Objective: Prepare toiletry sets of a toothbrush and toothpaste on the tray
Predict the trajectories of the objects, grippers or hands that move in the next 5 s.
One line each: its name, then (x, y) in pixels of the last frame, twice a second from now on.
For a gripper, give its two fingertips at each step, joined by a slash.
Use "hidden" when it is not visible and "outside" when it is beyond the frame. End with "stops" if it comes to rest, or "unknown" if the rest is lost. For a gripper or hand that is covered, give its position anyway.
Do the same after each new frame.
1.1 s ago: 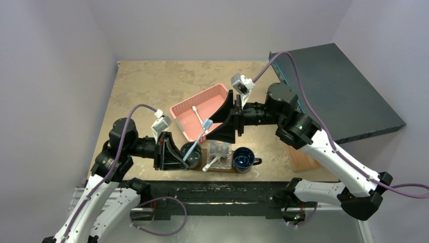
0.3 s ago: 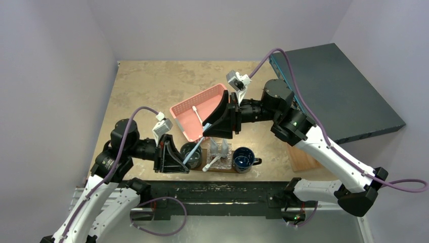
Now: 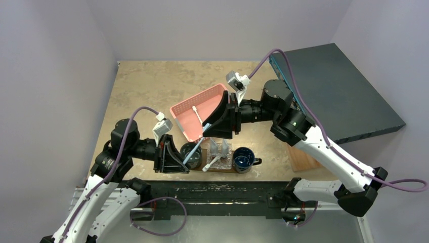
blue toothbrush: (196, 144) (196, 144) (196, 144) (207, 145) (225, 146) (229, 151) (229, 154) (228, 156) (229, 158) stops
robot's left gripper: (190, 167)/(189, 169) (190, 167)/(190, 169) (191, 161)/(191, 166) (185, 145)/(190, 156) (179, 137)/(188, 147) (175, 133)/(186, 142) (172, 134)/(183, 143) stops
robot's right gripper: (203, 133)/(203, 124) (201, 131)/(201, 126) (201, 129)/(201, 128) (213, 127)/(214, 126) (229, 129)/(230, 127) (228, 139)/(230, 137) (226, 142)/(228, 141) (226, 142)/(228, 141) (227, 148)/(229, 147) (230, 148)/(231, 147) (231, 148)/(233, 148)

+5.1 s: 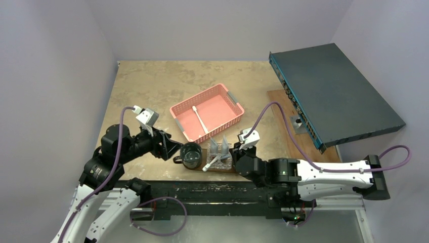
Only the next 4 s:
robot's left gripper: (171, 135)/(182, 143) (171, 135)/(182, 143) (171, 135)/(182, 143) (171, 135)/(182, 144) (171, 135)/(182, 144) (170, 135)/(183, 144) (167, 130)/(182, 138) (157, 111)/(176, 117) (140, 100)/(162, 103)
robot's right gripper: (231, 148)/(233, 147) (232, 149)/(233, 149) (229, 155)/(231, 154) (229, 159)/(235, 156) (227, 157)/(237, 153) (223, 147)/(237, 142) (226, 119)/(243, 113) (235, 88)/(256, 84) (259, 66)/(281, 66)

